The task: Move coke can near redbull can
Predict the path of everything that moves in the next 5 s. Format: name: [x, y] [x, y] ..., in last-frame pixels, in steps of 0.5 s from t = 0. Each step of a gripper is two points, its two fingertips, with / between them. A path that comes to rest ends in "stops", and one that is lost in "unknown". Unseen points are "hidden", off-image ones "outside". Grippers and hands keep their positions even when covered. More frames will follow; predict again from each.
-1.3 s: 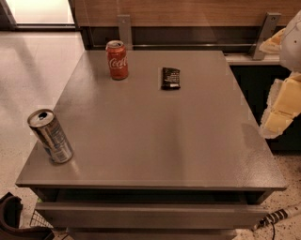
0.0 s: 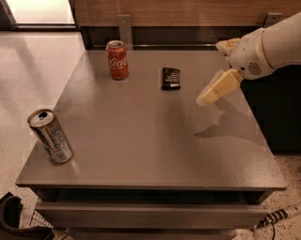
white robot gripper with yellow fingers: [199, 102]/[217, 45] [184, 87]/[210, 35] [168, 73]/[203, 24] [165, 73]/[199, 26] [158, 72]/[189, 30] [144, 72]/[172, 34] [131, 73]/[156, 39] [119, 72]/[143, 42] [112, 68]/[131, 43] [107, 62]/[118, 46] [106, 60]/[114, 48]

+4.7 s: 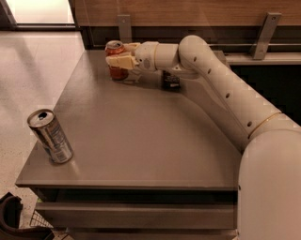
red Coca-Cola can: [117, 60] [116, 61] [114, 61] [114, 59] [114, 58] [112, 65] [110, 80] [107, 99] [103, 119] [98, 122] [95, 123]
white robot gripper with yellow fingers: [107, 60]/[115, 48] [106, 60]/[114, 48] [104, 60]/[112, 48] [104, 59]/[112, 46] [103, 60]/[112, 45] [101, 66]/[110, 49] [97, 82]/[107, 63] [95, 102]/[105, 81] [92, 123]/[103, 100] [86, 128]/[96, 104] [84, 129]/[94, 105]

